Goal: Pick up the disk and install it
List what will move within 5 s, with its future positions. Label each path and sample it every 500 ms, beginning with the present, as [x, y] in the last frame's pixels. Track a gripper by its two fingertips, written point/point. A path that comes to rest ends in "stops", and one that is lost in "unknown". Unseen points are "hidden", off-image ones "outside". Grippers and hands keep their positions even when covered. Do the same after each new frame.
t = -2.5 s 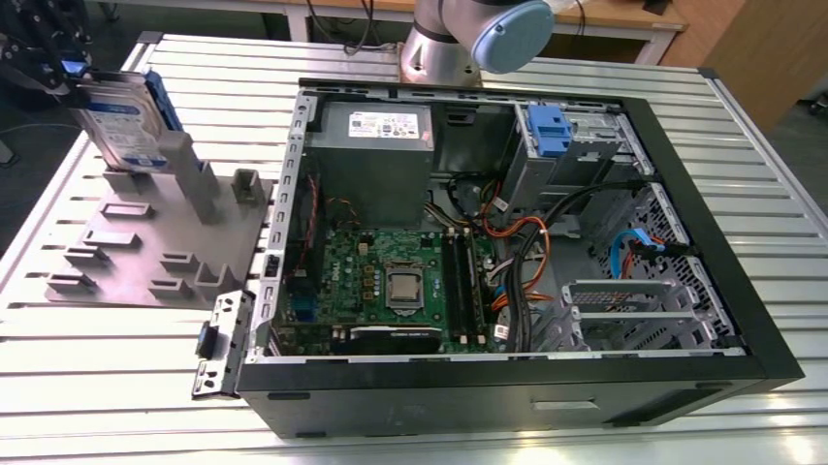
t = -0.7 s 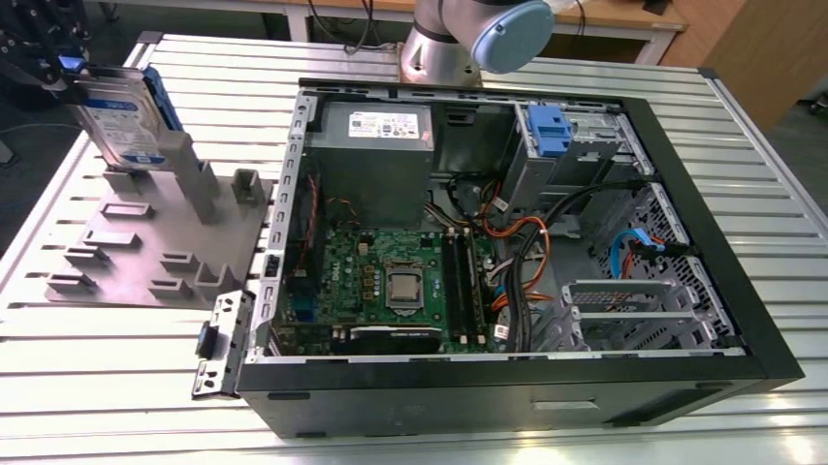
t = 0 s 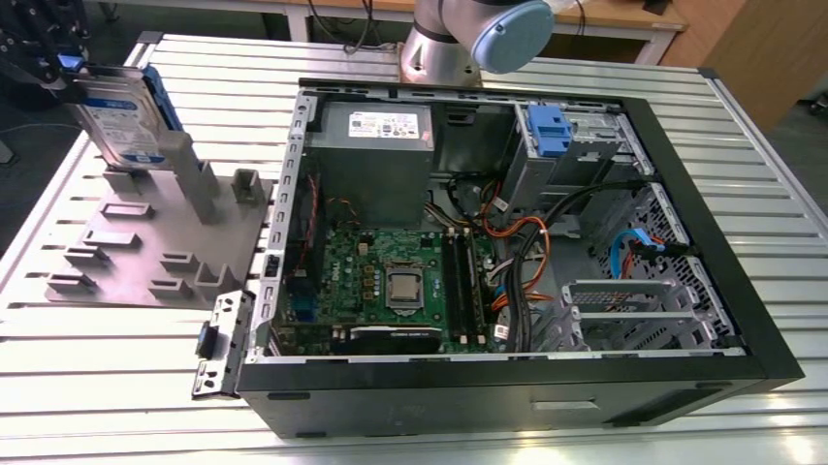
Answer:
hard disk in blue caddy: [124, 115] [124, 113] [122, 110] [121, 108] [120, 106] [119, 104] [118, 102] [117, 100] [116, 98] stops
gripper: [92, 87]/[80, 102] [90, 84]/[79, 100] [89, 82]/[77, 97] [87, 79]/[75, 95] [86, 77]/[74, 93] [85, 75]/[73, 91] [84, 73]/[72, 89] [82, 71]/[70, 87] [81, 69]/[69, 85] stops

